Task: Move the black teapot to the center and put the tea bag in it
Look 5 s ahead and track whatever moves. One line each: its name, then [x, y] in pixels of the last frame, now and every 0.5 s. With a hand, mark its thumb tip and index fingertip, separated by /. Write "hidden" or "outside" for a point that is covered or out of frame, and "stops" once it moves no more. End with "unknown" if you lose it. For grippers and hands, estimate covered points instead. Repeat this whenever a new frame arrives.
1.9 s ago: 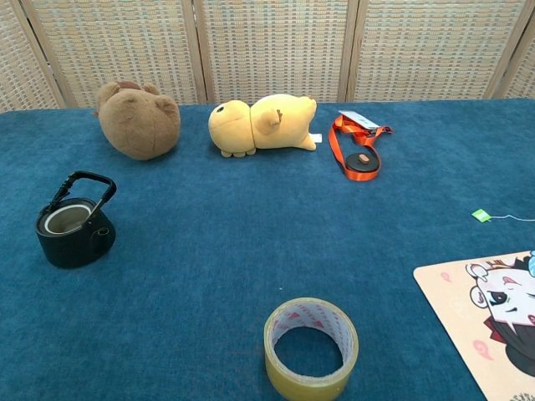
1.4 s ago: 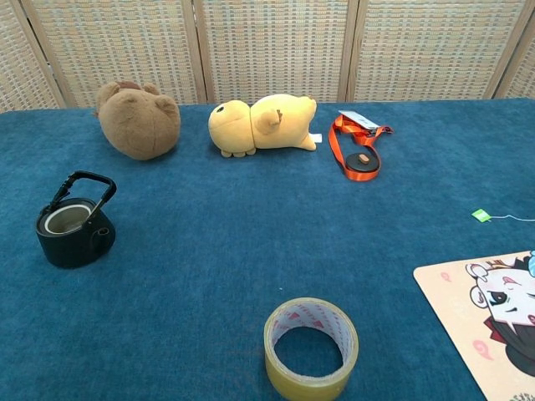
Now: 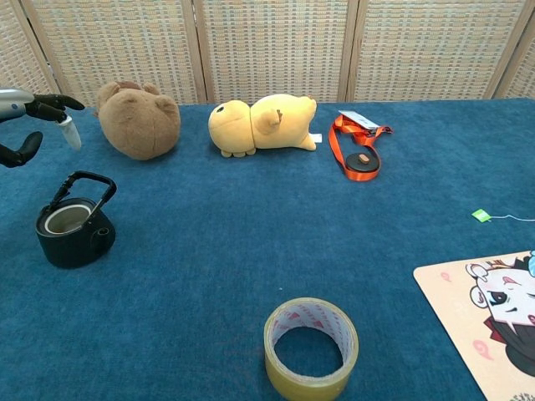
black teapot: [76, 227] [76, 227] [76, 228] [65, 235] [62, 237] [60, 240] [58, 243] stops
left robot hand: [38, 134]/[79, 149] [74, 152]/[105, 166] [90, 165]/[116, 188] [74, 161]/[97, 191] [40, 160]/[67, 193] [13, 172]/[35, 199] [0, 190]/[9, 206] [0, 223]/[1, 227] [2, 257]/[13, 239] [11, 261]/[31, 242] [21, 247]/[37, 241]

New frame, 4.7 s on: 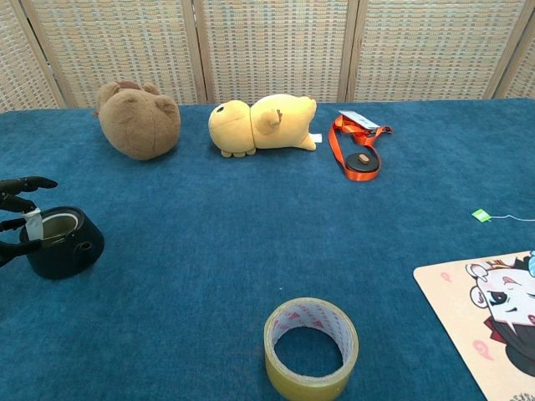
black teapot: [58, 242] [58, 246] [50, 250] [65, 210] [109, 173] [184, 158] [259, 155] [306, 167] [335, 189] [339, 209] [343, 222]
left robot hand: [18, 251]/[37, 243] [23, 244]/[38, 240] [17, 217]/[33, 214] [39, 156]/[50, 160] [88, 122]/[100, 123] [171, 101]/[181, 104] [254, 96]/[264, 98] [318, 112]/[326, 115] [349, 142]/[357, 141] [361, 165]/[369, 164] [361, 188]/[376, 180]

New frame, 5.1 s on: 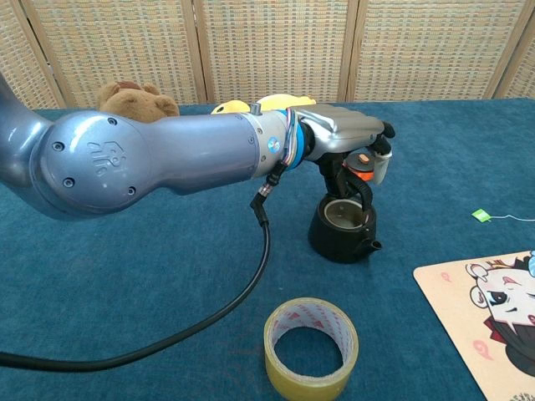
left robot hand: [359, 192]/[377, 182] [358, 181]/[400, 133] [362, 178]/[404, 110] [356, 172]/[398, 94] [287, 138]/[325, 48] [145, 109]/[177, 8] [35, 142]/[64, 31] outside outside outside outside
right robot hand: outside outside outside outside outside outside outside outside outside [533, 177]/[527, 151] [533, 192]/[515, 165]

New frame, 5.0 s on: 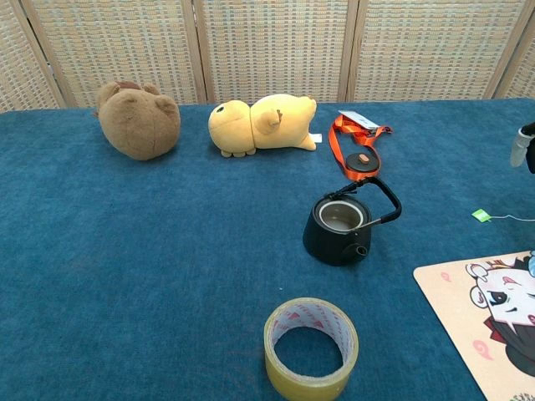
right robot hand: [533, 192]/[515, 165] [526, 201]/[504, 174] [515, 210]/[493, 184] [507, 217]/[487, 192] [502, 221]/[483, 196] [496, 219]/[479, 195] [488, 212]/[472, 189] [484, 202]/[470, 178] [486, 203]/[470, 179] [482, 216]/[465, 193] [475, 217]/[462, 196]

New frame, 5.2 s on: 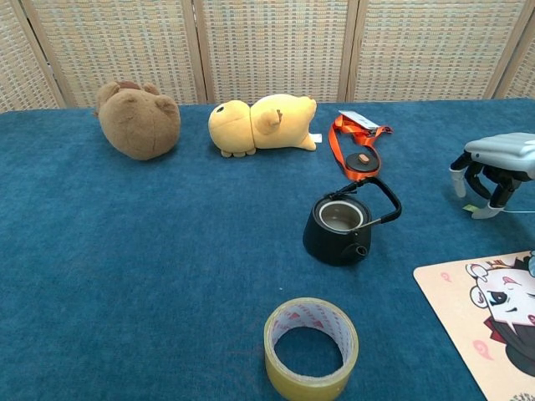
tea bag with string and green tag: [499, 210] [499, 210] [499, 209] [499, 209] [499, 209] [499, 209] [500, 208] [503, 208] [504, 206] [506, 199] [521, 194]
right robot hand: [473, 216]/[461, 196] [472, 218]/[463, 199] [473, 216]/[465, 198] [473, 216]/[466, 198] [473, 216]/[467, 199] [474, 215]/[469, 199] [475, 214]/[471, 198] [479, 211]/[476, 196] [480, 203]/[481, 190] [478, 187]/[481, 183] [473, 166]/[477, 163]

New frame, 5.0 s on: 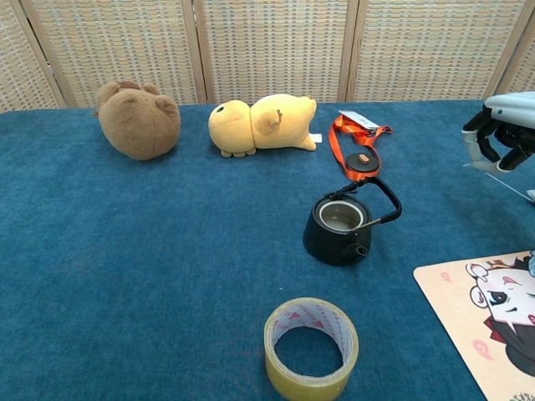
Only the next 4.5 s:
tea bag with string and green tag: [522, 194] [494, 198] [431, 206] [428, 197] [389, 193] [359, 203] [364, 214] [366, 218] [357, 210] [343, 204]
right robot hand: [473, 165]/[476, 161] [475, 129]/[480, 124] [483, 99]/[489, 94] [468, 67]/[475, 62] [431, 48]/[438, 43] [396, 62]/[402, 56] [380, 75]/[386, 69] [369, 77]/[374, 71] [361, 71]/[366, 65] [357, 75]/[363, 70]

